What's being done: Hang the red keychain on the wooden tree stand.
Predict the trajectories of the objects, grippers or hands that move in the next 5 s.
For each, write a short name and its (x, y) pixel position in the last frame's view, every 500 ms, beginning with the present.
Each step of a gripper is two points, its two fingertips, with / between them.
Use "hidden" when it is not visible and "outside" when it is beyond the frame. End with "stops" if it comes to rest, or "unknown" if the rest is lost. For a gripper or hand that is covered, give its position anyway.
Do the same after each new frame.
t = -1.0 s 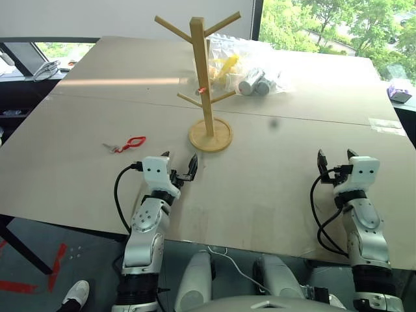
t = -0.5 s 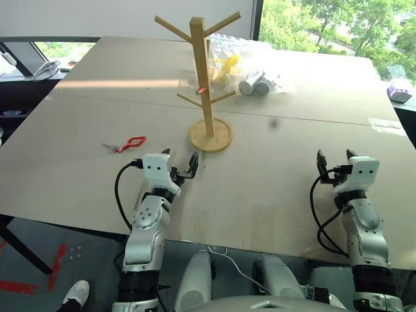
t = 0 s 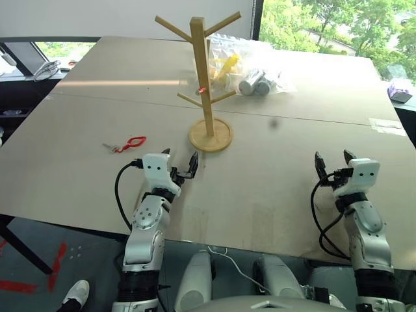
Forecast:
red keychain: (127, 144) (127, 144) (127, 144) (127, 144) (127, 144) (128, 147) (142, 148) (194, 117) (194, 108) (196, 106) (202, 105)
left gripper: (170, 148)/(197, 151) (142, 147)/(170, 147) (116, 143)/(144, 149) (119, 139)/(143, 150) (121, 142)/(142, 153) (127, 150)/(129, 151) (140, 150)/(142, 152) (189, 122)/(193, 123) (192, 113)/(196, 115) (194, 111)/(199, 113) (200, 110)/(203, 112)
right gripper: (317, 151)/(344, 150) (279, 202)/(291, 170) (276, 199)/(286, 168) (278, 196)/(289, 166) (281, 191)/(294, 163) (283, 186)/(297, 158) (287, 182)/(302, 154) (328, 151)/(340, 114) (341, 143)/(350, 107) (342, 142)/(351, 107) (339, 150)/(346, 115)

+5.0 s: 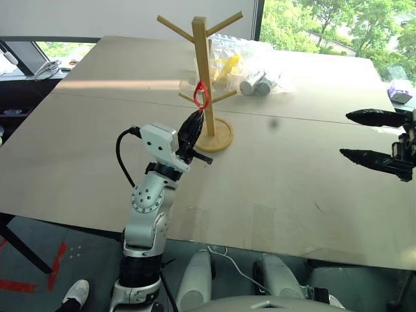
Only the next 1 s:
left gripper: (200, 110)/(203, 112) (189, 109)/(214, 118) (165, 121)/(197, 129)
right gripper: (339, 150)/(346, 115) (340, 149)/(347, 114) (328, 132)/(347, 113)

